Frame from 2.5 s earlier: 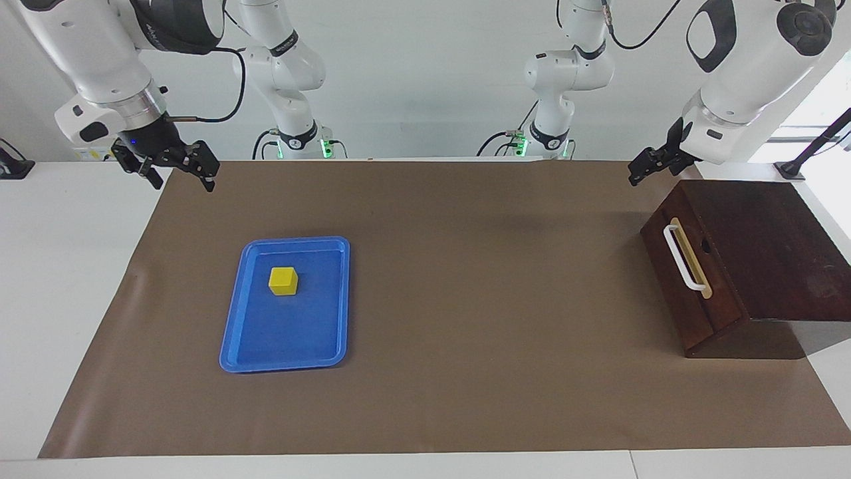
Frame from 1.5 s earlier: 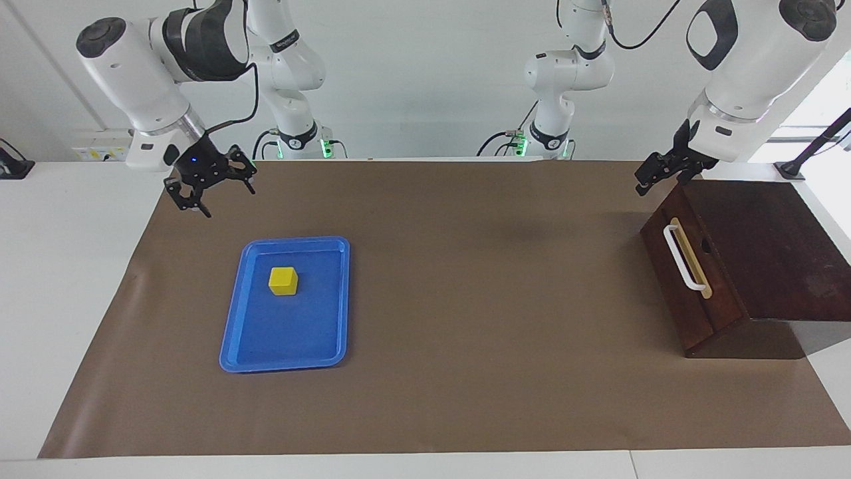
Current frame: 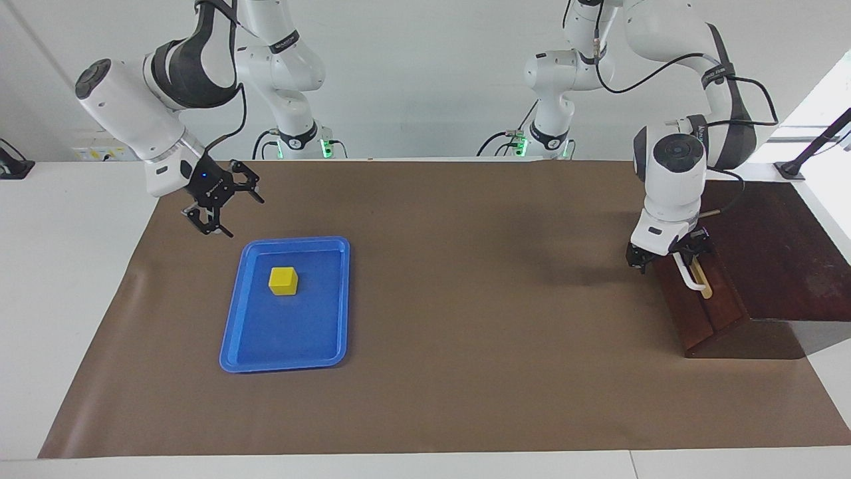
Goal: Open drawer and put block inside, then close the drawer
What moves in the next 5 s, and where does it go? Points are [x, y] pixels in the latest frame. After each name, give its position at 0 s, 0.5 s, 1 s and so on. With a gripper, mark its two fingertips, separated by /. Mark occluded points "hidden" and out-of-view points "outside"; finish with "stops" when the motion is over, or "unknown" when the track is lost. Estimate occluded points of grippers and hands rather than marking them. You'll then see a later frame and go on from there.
wooden drawer with white handle: [729, 261] [717, 261] [705, 262] [673, 261] stops
robot's left gripper: [646, 270]/[688, 261] [636, 273]/[678, 265] [593, 280]/[633, 271] [576, 279]/[615, 271] [582, 277]/[622, 266] [580, 273]/[619, 262] [587, 266]/[623, 251] [593, 267]/[611, 238] [595, 270]/[594, 235] [593, 278]/[589, 243] [590, 279]/[587, 244]
robot's right gripper: [232, 235]/[261, 204] [233, 236]/[261, 204] [233, 236]/[261, 204] [238, 238]/[263, 205] [238, 238]/[263, 205] [241, 240]/[264, 207] [245, 271]/[260, 238] [254, 274]/[267, 240] [268, 287]/[276, 255] [271, 290]/[278, 259] [273, 293]/[279, 263]

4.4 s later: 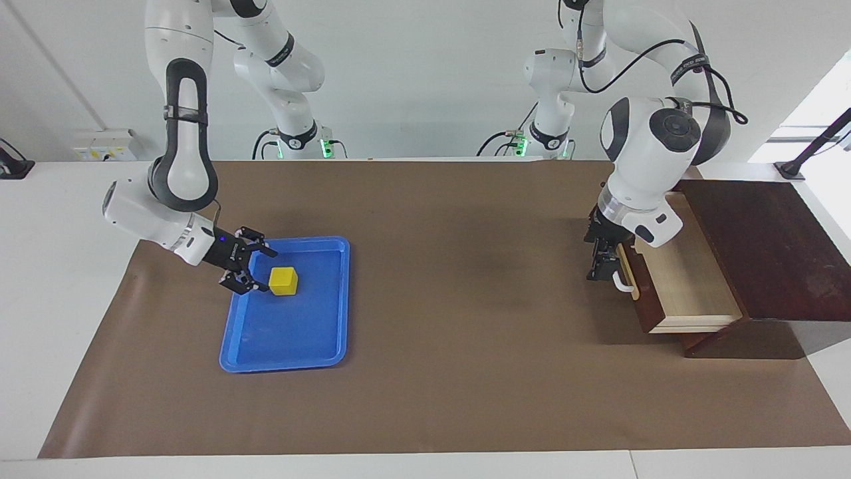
yellow block: [283, 281] [283, 281] [283, 281] [283, 281] [283, 282] [305, 279] [341, 274] [384, 266] [438, 257] [482, 248] [487, 245]
robot's left gripper: [594, 277]/[590, 243] [590, 279]/[587, 244] [576, 275]/[568, 240] [558, 270]/[550, 236] stops
robot's right gripper: [269, 289]/[277, 258] [272, 293]/[278, 263] [273, 294]/[279, 264] [281, 295]/[286, 265] [286, 292]/[289, 274] [297, 290]/[300, 271] [353, 282]/[354, 262] [416, 274]/[418, 253] [465, 266]/[466, 246] [491, 256]/[492, 237] [492, 256]/[493, 236]

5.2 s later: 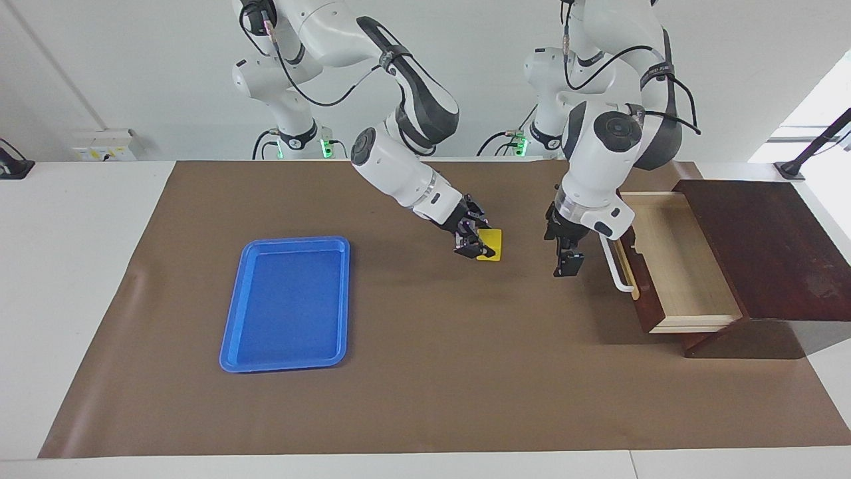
yellow block: [488, 245] [489, 243] [489, 243] [490, 243] [491, 242] [491, 242] [494, 241] [528, 237] [605, 227] [665, 236] [654, 247]
robot's left gripper: [560, 274]/[550, 241] [529, 267]/[523, 234] [515, 269]/[508, 237] [504, 268]/[500, 237] [500, 263]/[498, 239] [500, 262]/[499, 243] [500, 261]/[498, 243] [550, 256]/[547, 237] [662, 243]/[652, 223] [672, 257]/[663, 237] [664, 265]/[656, 245]
robot's right gripper: [493, 255]/[493, 235] [494, 253]/[494, 234] [494, 253]/[494, 234] [495, 253]/[495, 234] [495, 252]/[495, 233] [495, 252]/[495, 233] [493, 256]/[494, 223] [475, 259]/[476, 223] [369, 271]/[382, 231] [257, 257]/[289, 223] [184, 179]/[233, 166]

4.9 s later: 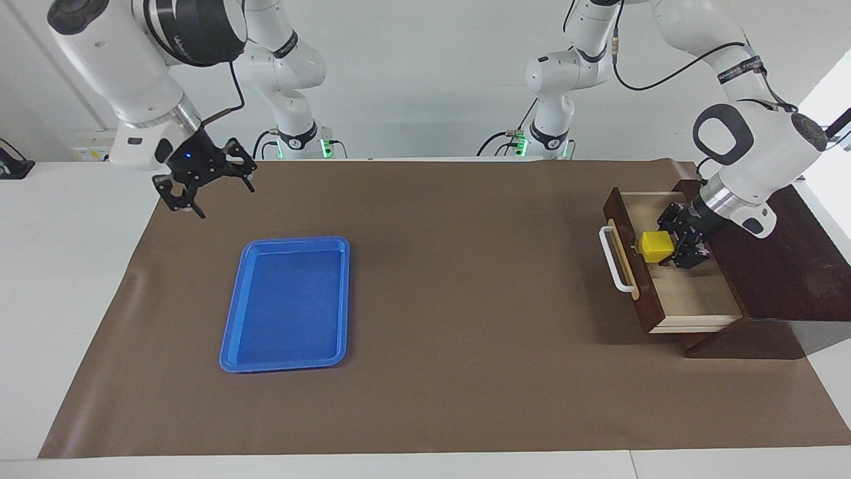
wooden drawer with white handle: [673, 261] [673, 261] [673, 261] [674, 261] [710, 261] [729, 261] stops
robot's left gripper: [664, 265]/[655, 246] [681, 259]/[669, 226] [612, 265]/[605, 229] [636, 274]/[626, 240] [681, 272]/[669, 238] [704, 267]/[694, 233] [681, 224]/[697, 198] [637, 199]/[674, 189] [641, 187]/[682, 182] [627, 181]/[667, 177] [626, 179]/[668, 176]
robot's right gripper: [195, 200]/[243, 181] [159, 134]/[209, 133] [153, 134]/[203, 136] [162, 143]/[211, 142] [163, 142]/[211, 141] [163, 157]/[212, 156] stops

